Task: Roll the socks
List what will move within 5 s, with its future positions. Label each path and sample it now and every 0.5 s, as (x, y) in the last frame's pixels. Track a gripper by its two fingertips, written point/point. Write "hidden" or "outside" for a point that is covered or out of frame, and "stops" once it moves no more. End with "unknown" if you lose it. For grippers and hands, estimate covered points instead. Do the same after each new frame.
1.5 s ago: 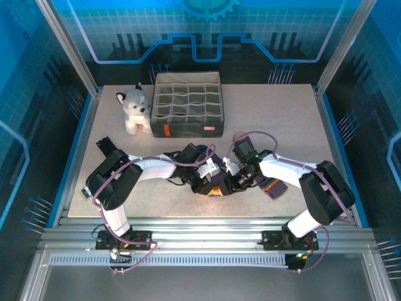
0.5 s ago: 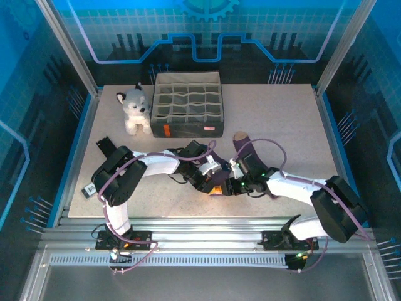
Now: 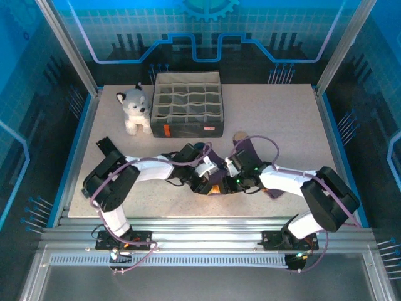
robot's left gripper: (210, 190)/(211, 192) (208, 195)/(208, 199) (212, 187)/(213, 195) (216, 187)/(216, 189) (219, 187)/(219, 188) (214, 192)/(214, 193) (214, 193)/(214, 193) (212, 192)/(212, 192) (211, 191)/(211, 191) (207, 190)/(208, 190) (204, 186)/(205, 189)
robot's right gripper: (221, 189)/(228, 188) (221, 189)/(227, 187) (221, 189)/(226, 187) (223, 188)/(229, 187) (229, 181)/(237, 179) (230, 188)/(236, 183) (222, 192)/(227, 187) (218, 191)/(223, 184) (216, 192)/(218, 187) (214, 186)/(215, 186) (216, 186)/(216, 185)

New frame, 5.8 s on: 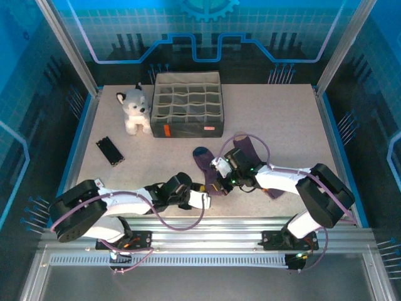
purple sock with teal toe: (209, 171) (209, 171) (210, 171) (211, 171) (211, 172) (212, 173) (210, 174) (208, 175) (207, 175) (205, 176) (203, 179)
robot's left gripper: (203, 190)/(202, 199) (204, 186)/(203, 195) (207, 185)/(205, 195) (208, 186)/(207, 195) (209, 187)/(208, 192) (206, 190)/(205, 193) (203, 189)/(203, 190) (203, 187)/(203, 188) (202, 188)/(202, 189) (201, 189)/(201, 191) (198, 190)/(198, 192)
robot's right gripper: (215, 185)/(215, 185) (215, 185)/(215, 185) (215, 185)/(215, 185) (215, 185)/(215, 185) (216, 185)/(216, 185) (221, 187)/(223, 185) (222, 190)/(228, 183) (215, 199)/(220, 189) (213, 197)/(218, 186) (212, 196)/(214, 191) (210, 199)/(210, 198)

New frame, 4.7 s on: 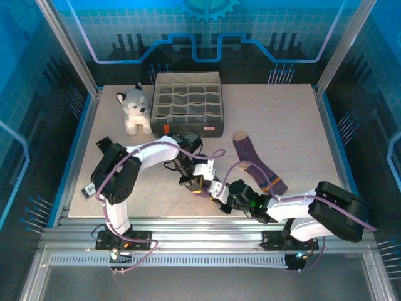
robot's left gripper: (200, 190)/(200, 191) (197, 192)/(197, 193) (196, 192)/(196, 193) (197, 190)/(197, 191) (197, 189)/(197, 190) (198, 190)/(198, 191) (198, 190)/(198, 192) (198, 190)/(198, 191) (197, 184)/(196, 192) (193, 190)/(191, 200) (197, 185)/(194, 194)
robot's right gripper: (212, 195)/(212, 195) (207, 202)/(209, 199) (202, 207)/(205, 197) (206, 198)/(208, 195) (207, 196)/(213, 190) (209, 186)/(215, 183) (205, 194)/(210, 191) (208, 192)/(213, 191) (208, 190)/(213, 189) stops

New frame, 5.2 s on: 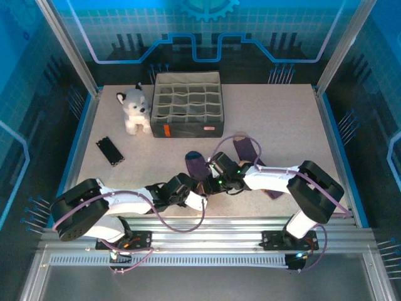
robot's left gripper: (197, 184)/(194, 194) (198, 186)/(198, 187) (197, 189)/(197, 190) (193, 195)/(193, 196) (192, 195)/(192, 196) (190, 195)/(190, 196) (187, 183)/(187, 189) (187, 179)/(187, 186) (186, 177)/(185, 185) (189, 185)/(187, 191) (191, 185)/(188, 193)
robot's right gripper: (206, 189)/(210, 188) (210, 186)/(218, 185) (214, 191)/(220, 185) (206, 203)/(210, 190) (200, 205)/(204, 192) (202, 199)/(202, 199) (200, 201)/(200, 201) (201, 196)/(201, 196) (200, 191)/(201, 191) (202, 188)/(202, 188) (203, 188)/(203, 188)

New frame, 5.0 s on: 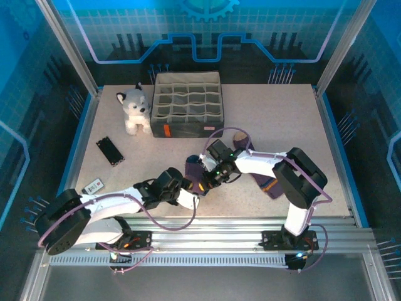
purple sock with teal toe: (197, 176) (199, 174) (201, 174) (201, 177) (201, 181) (201, 183) (200, 184) stops
robot's left gripper: (191, 185)/(188, 193) (194, 182)/(191, 190) (195, 184)/(195, 184) (194, 187)/(194, 187) (193, 192)/(193, 192) (194, 193)/(194, 193) (193, 196)/(193, 196) (192, 195)/(192, 195) (191, 193)/(191, 195) (191, 189)/(190, 194) (187, 185)/(186, 190)
robot's right gripper: (203, 188)/(203, 188) (204, 188)/(204, 188) (205, 187)/(207, 186) (216, 184)/(221, 182) (217, 197)/(222, 186) (210, 205)/(211, 191) (203, 206)/(203, 191) (202, 197)/(202, 196) (201, 197)/(201, 197) (201, 200)/(201, 199) (202, 201)/(202, 201)

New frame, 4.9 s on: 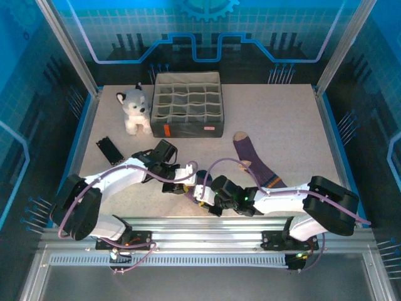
robot's left gripper: (187, 185)/(187, 190) (188, 183)/(186, 194) (189, 182)/(188, 192) (189, 182)/(187, 193) (192, 159)/(196, 167) (189, 171)/(195, 174) (194, 174)/(197, 175) (200, 175)/(200, 175) (201, 175)/(201, 175) (199, 166)/(202, 168) (181, 161)/(183, 168)

